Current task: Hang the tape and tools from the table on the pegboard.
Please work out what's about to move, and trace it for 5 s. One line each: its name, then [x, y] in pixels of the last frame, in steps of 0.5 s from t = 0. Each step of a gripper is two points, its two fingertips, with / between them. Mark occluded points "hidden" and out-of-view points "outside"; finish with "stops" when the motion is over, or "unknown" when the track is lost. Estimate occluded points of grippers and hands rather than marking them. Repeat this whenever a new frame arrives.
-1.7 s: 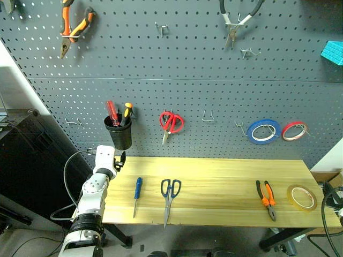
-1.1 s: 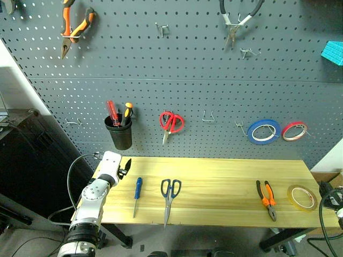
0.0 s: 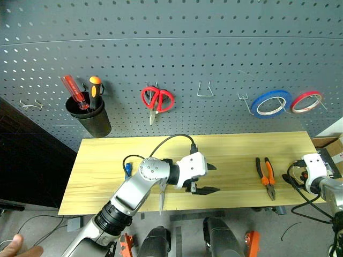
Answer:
yellow tape roll: [301, 172] [289, 167] [276, 162] [250, 144] [243, 128] [238, 115] [238, 116] [237, 116] [236, 117] [236, 118] [240, 118]
orange and black pliers: [266, 178] hidden hidden [269, 178] hidden hidden [264, 181] [264, 181] [252, 170] [223, 120] [204, 76]
left gripper: [220, 190]/[217, 169] [216, 180]/[211, 160] [212, 171]/[206, 152] [205, 158]/[195, 141] [206, 157]/[197, 140] [210, 157]/[200, 139] [215, 160]/[206, 142] [215, 161]/[207, 142] [203, 162]/[194, 145] [182, 153]/[170, 141] [180, 134]/[165, 124]
right gripper: [282, 176]/[300, 167] [273, 169]/[288, 163] [264, 162]/[275, 160] [232, 155]/[242, 153] [237, 151]/[254, 146] [244, 155]/[267, 149] [255, 177]/[276, 175] [257, 180]/[271, 179] [248, 172]/[256, 170] [218, 129]/[227, 126] [200, 91]/[209, 88]

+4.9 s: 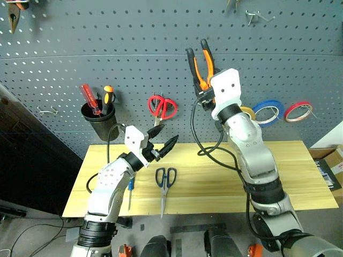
orange and black pliers: [204, 74] [203, 82] [205, 89] [209, 93] [209, 92] [210, 93] [211, 92] [211, 92] [213, 92] [211, 92] [209, 92]
blue-handled scissors: [165, 187] [164, 187] [164, 186] [165, 185] [164, 185] [168, 184] [174, 180] [168, 153] [163, 118] [163, 115] [162, 111]
left gripper: [179, 135]/[165, 124] [182, 131]/[167, 121] [184, 129]/[169, 119] [179, 157]/[164, 149] [171, 197]/[156, 192] [177, 189]/[160, 186] [170, 184]/[166, 182] [163, 158]/[159, 156] [157, 126]/[154, 124] [157, 131]/[151, 129] [150, 161]/[133, 156]
right gripper: [200, 90]/[209, 87] [199, 95]/[208, 92] [197, 99]/[210, 96] [193, 131]/[212, 120] [188, 180]/[201, 161] [190, 183]/[202, 162] [195, 179]/[208, 158] [198, 170]/[213, 149] [197, 161]/[214, 138] [196, 146]/[214, 123] [190, 147]/[208, 124]

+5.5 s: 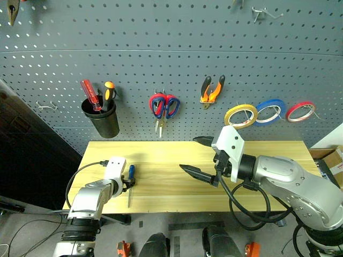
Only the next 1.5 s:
orange and black pliers: [212, 92] [213, 92] [216, 93] [219, 93]
blue screwdriver: [131, 183] [125, 149] [117, 107] [110, 65]
left gripper: [134, 182]/[120, 179] [129, 151]/[118, 148] [123, 111]/[113, 108] [116, 72]/[107, 69]
right gripper: [179, 165]/[192, 139] [182, 159]/[194, 132] [185, 149]/[197, 121] [188, 140]/[199, 110]

